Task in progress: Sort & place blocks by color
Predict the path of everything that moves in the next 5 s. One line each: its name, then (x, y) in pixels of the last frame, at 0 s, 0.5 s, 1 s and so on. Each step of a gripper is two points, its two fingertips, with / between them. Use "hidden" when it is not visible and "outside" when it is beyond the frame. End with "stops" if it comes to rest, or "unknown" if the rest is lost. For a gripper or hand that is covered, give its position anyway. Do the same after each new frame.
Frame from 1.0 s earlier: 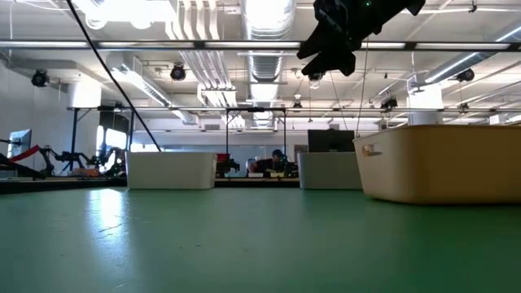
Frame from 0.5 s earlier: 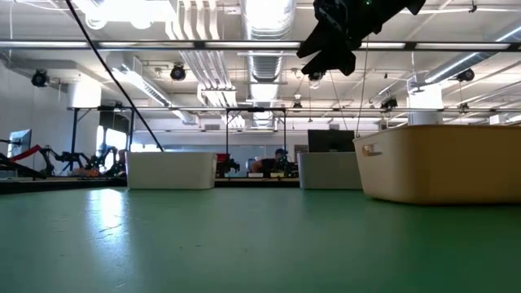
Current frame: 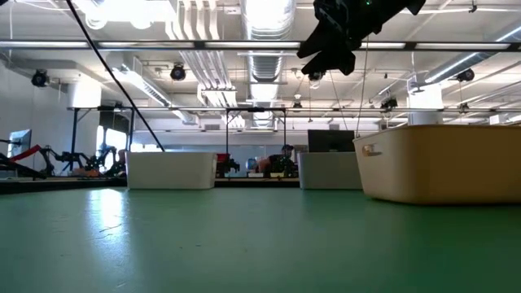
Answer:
tan wooden block: hidden hidden (206, 22) (243, 23) (266, 24) (274, 39) (318, 92) (340, 124) (344, 149) hidden hidden
robot's left gripper: outside (35, 121)/(18, 118) (227, 10)/(228, 3) (261, 17)/(263, 7) (268, 19)/(270, 10) (265, 35)/(270, 19) (254, 69)/(263, 53) (254, 69)/(263, 52) (253, 70)/(263, 54) (253, 70)/(263, 54) (208, 71)/(207, 63)
robot's right gripper: (299, 57)/(302, 71) (296, 57)/(296, 69) (295, 6)/(290, 23) outside outside/(258, 11) (259, 7)/(258, 15) (304, 96)/(307, 94) (328, 127)/(333, 125) (333, 130)/(341, 127) (334, 134)/(344, 131) (305, 110)/(309, 111)

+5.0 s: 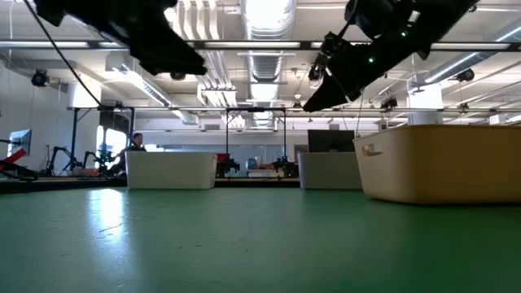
robot's left gripper: (208, 71)/(207, 63) (153, 71)/(152, 70) (142, 88)/(142, 88) (141, 94)/(141, 94) (143, 93)/(143, 93) (144, 96)/(144, 96) (145, 99)/(145, 99) (145, 110)/(145, 110) (144, 125)/(144, 125) (140, 148)/(140, 148) (131, 173)/(131, 173)
robot's right gripper: (305, 110)/(309, 111) (319, 105)/(320, 108) (356, 80)/(355, 84) (384, 57)/(382, 63) (407, 37)/(399, 46) (411, 33)/(400, 47) (407, 86)/(398, 99) (408, 96)/(400, 108) stops

